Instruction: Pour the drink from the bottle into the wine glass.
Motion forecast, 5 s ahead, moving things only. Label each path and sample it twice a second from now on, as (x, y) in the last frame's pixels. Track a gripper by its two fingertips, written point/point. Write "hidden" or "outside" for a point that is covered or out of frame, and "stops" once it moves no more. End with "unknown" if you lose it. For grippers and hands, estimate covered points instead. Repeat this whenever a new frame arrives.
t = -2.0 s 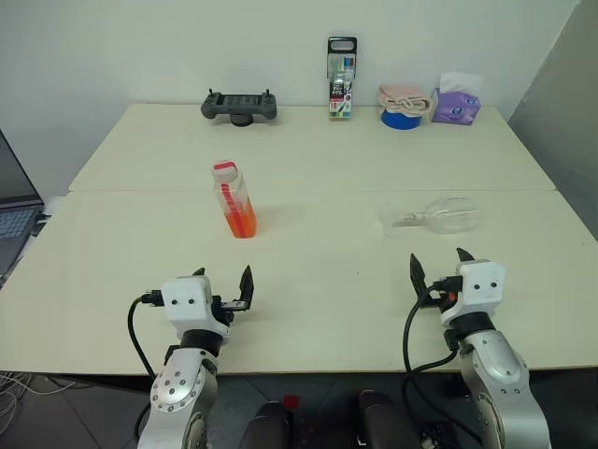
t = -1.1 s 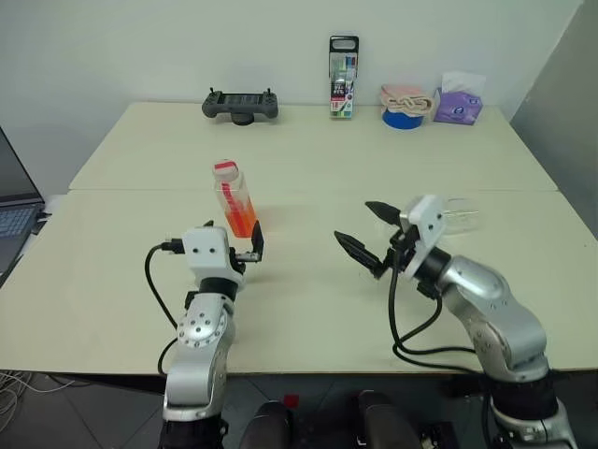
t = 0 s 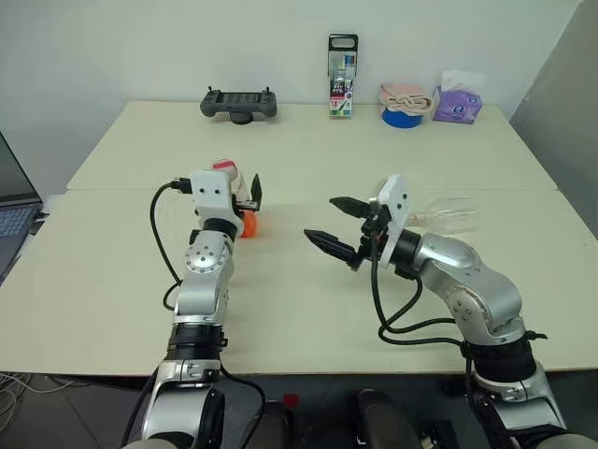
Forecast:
clear bottle with orange drink: (235, 201) (239, 200) (291, 212) (323, 245) (326, 247) (329, 251) (344, 273) (360, 296) (351, 277) (342, 251) (341, 246)
bottle cap with red stripe: (224, 169) (231, 167) (290, 180) (326, 214) (331, 216) (334, 220) (351, 240) (367, 260) (359, 243) (348, 219) (347, 214)
left gripper: (213, 173)/(257, 173) (220, 173)/(250, 173) (278, 184)/(308, 191) (315, 216)/(343, 236) (318, 217)/(346, 239) (323, 221)/(350, 244) (349, 239)/(371, 270) (376, 257)/(392, 295) (361, 241)/(378, 277) (343, 218)/(364, 249) (340, 215)/(362, 244)
right gripper: (304, 231)/(329, 200) (306, 233)/(332, 203) (309, 214)/(334, 180) (309, 217)/(334, 184) (313, 223)/(338, 194) (318, 229)/(333, 206) (338, 255)/(341, 227) (359, 281)/(350, 248) (346, 269)/(345, 229) (325, 235)/(346, 198) (317, 210)/(353, 186)

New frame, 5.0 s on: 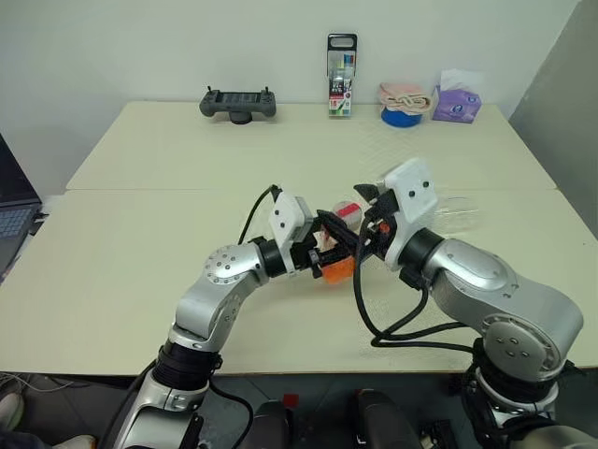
clear bottle with orange drink: (341, 246) (338, 247) (337, 245) (343, 249) (351, 255) (359, 260) (360, 255) stops
bottle cap with red stripe: (347, 214) (343, 214) (342, 213) (348, 217) (356, 222) (364, 227) stops
left gripper: (340, 215)/(362, 244) (337, 214)/(360, 243) (337, 214)/(359, 243) (345, 217)/(367, 247) (355, 221)/(376, 251) (365, 224)/(386, 255) (364, 222)/(385, 252) (363, 221)/(382, 251) stops
right gripper: (317, 210)/(353, 186) (320, 207)/(359, 189) (321, 213)/(349, 198) (327, 228)/(349, 201) (335, 246)/(348, 205) (342, 264)/(347, 209) (335, 241)/(355, 195) (334, 230)/(359, 189) (343, 240)/(365, 197) (339, 240)/(360, 197) (328, 233)/(351, 195)

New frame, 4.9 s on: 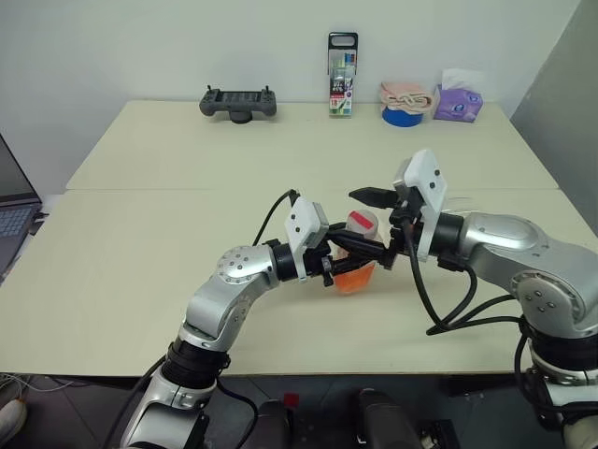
clear bottle with orange drink: (356, 254) (355, 254) (354, 258) (357, 259) (359, 260) (360, 262) (354, 252) (348, 245) (307, 212) (244, 192) (210, 188)
bottle cap with red stripe: (362, 224) (361, 224) (359, 227) (363, 227) (367, 226) (374, 218) (446, 245) (473, 274) (473, 275) (480, 273) (484, 273)
left gripper: (361, 223)/(380, 253) (360, 223)/(379, 253) (359, 225)/(377, 257) (362, 226)/(382, 258) (365, 227)/(386, 259) (366, 228)/(387, 260) (358, 219)/(380, 248) (349, 212)/(373, 238) (301, 184)/(329, 198) (226, 166)/(258, 171) (188, 168)/(224, 170)
right gripper: (326, 234)/(349, 195) (334, 232)/(359, 195) (332, 249)/(353, 210) (339, 245)/(354, 211) (347, 241)/(355, 213) (355, 231)/(358, 207) (426, 244)/(443, 236) (443, 264)/(478, 255) (399, 253)/(429, 229) (320, 227)/(349, 197) (281, 219)/(309, 188)

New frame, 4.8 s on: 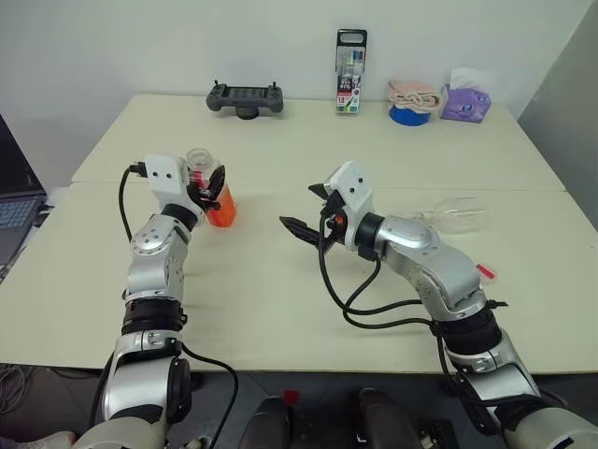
clear bottle with orange drink: (211, 188) (208, 189) (205, 190) (202, 191) (198, 192) (194, 194) stops
bottle cap with red stripe: (486, 274) (481, 272) (477, 270) hidden hidden (465, 265) stops
clear wine glass: (441, 217) (437, 216) (433, 215) (429, 215) (425, 214) (421, 213) (409, 200) (353, 190) (318, 193) (316, 200) (316, 200)
left gripper: (190, 164)/(223, 165) (185, 174)/(225, 177) (181, 185)/(226, 189) (211, 209)/(250, 221) (263, 228)/(295, 248) (315, 246)/(339, 276) (301, 241)/(327, 268) (268, 245)/(296, 269) (249, 249)/(278, 271) (247, 247)/(277, 268) (240, 242)/(271, 260)
right gripper: (279, 217)/(307, 187) (284, 221)/(311, 190) (288, 225)/(314, 194) (317, 226)/(336, 195) (360, 226)/(369, 197) (404, 226)/(402, 198) (390, 213)/(391, 198) (346, 207)/(349, 201) (316, 209)/(322, 205) (307, 212)/(316, 210) (300, 225)/(322, 212)

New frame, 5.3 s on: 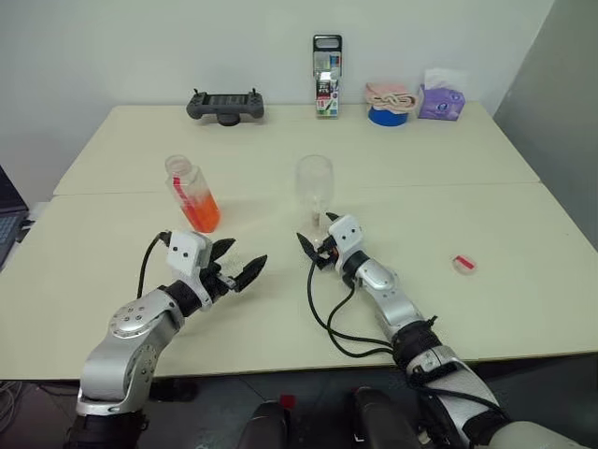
clear bottle with orange drink: (193, 194) (201, 191) (204, 190) (204, 190) (204, 189) (233, 164) (276, 132) (284, 137) (289, 137) (286, 116) (284, 117)
left gripper: (235, 239)/(267, 255) (178, 221)/(219, 228) (158, 188)/(202, 194) (175, 175)/(215, 182) (184, 169)/(218, 171) (218, 145)/(249, 151) (278, 112)/(300, 132) (302, 113)/(310, 142) (314, 123)/(310, 152) (312, 101)/(309, 134) (312, 106)/(308, 138)
right gripper: (296, 232)/(326, 212) (355, 251)/(374, 217) (360, 213)/(367, 164) (353, 214)/(360, 161) (351, 215)/(359, 162) (360, 225)/(377, 179) (369, 226)/(397, 189) (367, 218)/(397, 182) (368, 218)/(398, 182) (367, 219)/(398, 183) (361, 224)/(390, 188)

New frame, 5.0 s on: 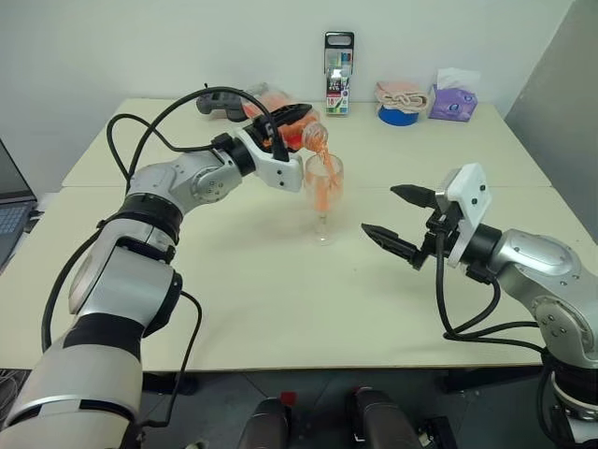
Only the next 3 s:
clear bottle with orange drink: (284, 117) (279, 120) (280, 122) (275, 122) (242, 122) (221, 158) (206, 189)
left gripper: (312, 106)/(308, 138) (306, 108)/(305, 139) (308, 112)/(306, 143) (296, 110)/(299, 136) (232, 103)/(263, 109) (204, 140)/(243, 145) (182, 173)/(226, 178)
right gripper: (361, 224)/(390, 188) (361, 219)/(391, 184) (361, 217)/(391, 182) (360, 205)/(390, 171) (346, 177)/(378, 138) (316, 177)/(345, 137) (294, 180)/(321, 138)

